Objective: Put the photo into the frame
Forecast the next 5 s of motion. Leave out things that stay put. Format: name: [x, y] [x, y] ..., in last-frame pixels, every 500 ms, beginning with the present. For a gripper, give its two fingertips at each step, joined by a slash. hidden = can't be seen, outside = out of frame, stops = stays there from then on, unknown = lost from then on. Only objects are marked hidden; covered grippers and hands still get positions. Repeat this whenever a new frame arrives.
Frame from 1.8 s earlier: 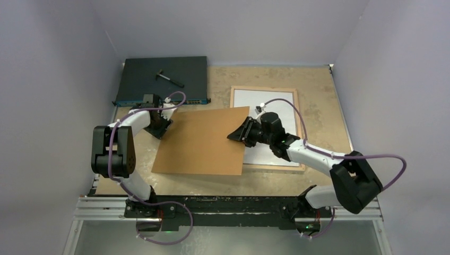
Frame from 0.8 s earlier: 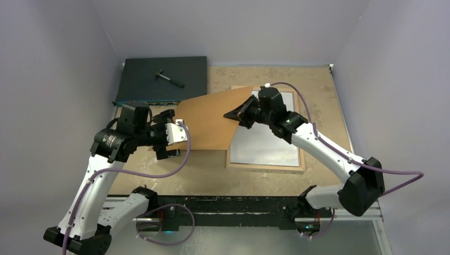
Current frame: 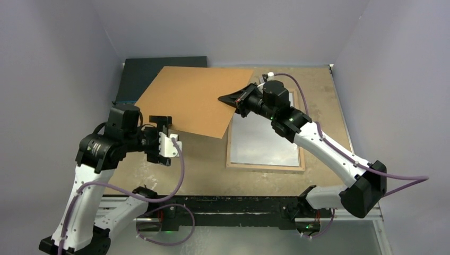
brown backing board: [193, 97] [188, 94] [186, 95] [189, 89] [193, 68] [200, 62] [210, 69] [213, 69] [217, 72] [228, 80] [245, 91]
robot's left gripper: [173, 124]/[173, 150] [171, 119]/[174, 132] [171, 109]/[173, 113] [176, 103]/[177, 104] [183, 65]/[184, 66] [185, 63]/[186, 64] [194, 63]/[195, 64] [191, 60]/[192, 60] [188, 63]/[188, 63] [180, 75]/[192, 78] [169, 90]/[186, 96]
robot's right gripper: [220, 97]/[220, 97] [219, 96]/[219, 96] [217, 98]/[217, 98] [216, 92]/[222, 107] [243, 96]/[251, 93] [233, 96]/[246, 86] [231, 103]/[239, 93] [240, 99]/[238, 97] [244, 92]/[242, 92] [255, 100]/[255, 100] [264, 88]/[264, 88]

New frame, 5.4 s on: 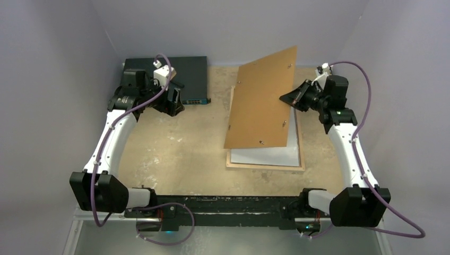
brown backing board: [261, 103] [261, 109] [263, 112] [262, 115] [261, 118] [260, 120] [260, 122] [262, 125] [262, 127] stops
robot's left gripper: [169, 99]/[184, 108] [170, 101]/[184, 110] [170, 103]/[183, 113] [170, 103]/[183, 113] [170, 105]/[183, 115] [170, 106]/[183, 116] [171, 106]/[184, 116] [172, 106]/[185, 116] [173, 106]/[186, 117] [171, 106]/[185, 117] [189, 118]/[200, 128]
robot's right gripper: [280, 98]/[280, 98] [282, 101]/[282, 101] [284, 103]/[284, 103] [282, 108]/[282, 108] [282, 110]/[282, 110] [281, 114]/[281, 114] [281, 114]/[281, 114] [280, 116]/[291, 122] [278, 118]/[296, 123] [285, 115]/[304, 122] [286, 118]/[302, 127]

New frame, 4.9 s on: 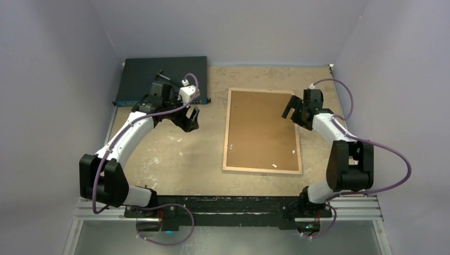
robot's left gripper: [186, 116]/[198, 126] [200, 122]/[210, 130] [203, 123]/[212, 132] [203, 116]/[213, 125] [199, 110]/[209, 118] [204, 122]/[213, 130] [209, 136]/[216, 141] [218, 141]/[223, 143] [222, 144]/[225, 145] stops
robot's right gripper: [284, 116]/[301, 124] [289, 122]/[301, 130] [285, 147]/[290, 151] [280, 159]/[287, 165] [277, 160]/[285, 166] [264, 137]/[269, 141] [233, 139]/[238, 141] [227, 145]/[233, 148] [227, 147]/[232, 149] [231, 143]/[235, 145] [228, 143]/[232, 145]

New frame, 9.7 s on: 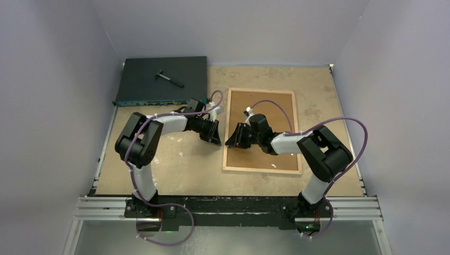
robot's left gripper: [221, 144]/[221, 144] [220, 128]/[223, 129] [224, 122]/[227, 123] stops
robot's right gripper: [226, 143]/[229, 144] [224, 140]/[229, 142] [244, 91]/[250, 95] [239, 97]/[244, 100] [232, 99]/[237, 101] [230, 103]/[234, 104] [230, 103]/[234, 105] [228, 106]/[232, 108] [228, 106]/[232, 108] [226, 105]/[229, 107] [226, 101]/[232, 104]

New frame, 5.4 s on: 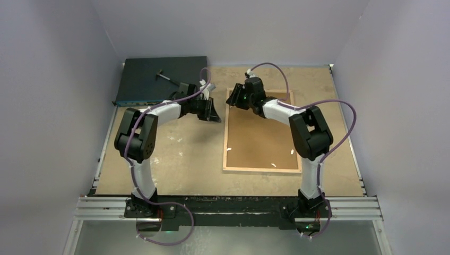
brown backing board: [261, 130] [261, 130] [261, 130] [261, 130] [261, 130] [261, 130] [261, 130] [261, 130] [260, 130] [253, 136] [251, 155]
wooden picture frame: [261, 130] [261, 130] [261, 130] [261, 130] [261, 130] [261, 130] [261, 130] [261, 130] [260, 130] [253, 136] [251, 155]
robot's left gripper: [220, 120]/[221, 121] [224, 124]/[226, 125] [224, 125]/[226, 125] [226, 125]/[227, 125] [226, 125]/[227, 125] [224, 126]/[226, 126] [192, 106]/[196, 106] [181, 111]/[185, 110] [180, 112]/[184, 112] [176, 113]/[180, 113] [176, 112]/[181, 113]
robot's right gripper: [228, 102]/[235, 103] [225, 107]/[231, 110] [226, 107]/[232, 110] [226, 106]/[232, 109] [226, 104]/[230, 107] [230, 104]/[235, 107] [222, 109]/[229, 110] [225, 111]/[232, 111] [225, 112]/[228, 112] [215, 127]/[217, 126] [213, 168]/[214, 166]

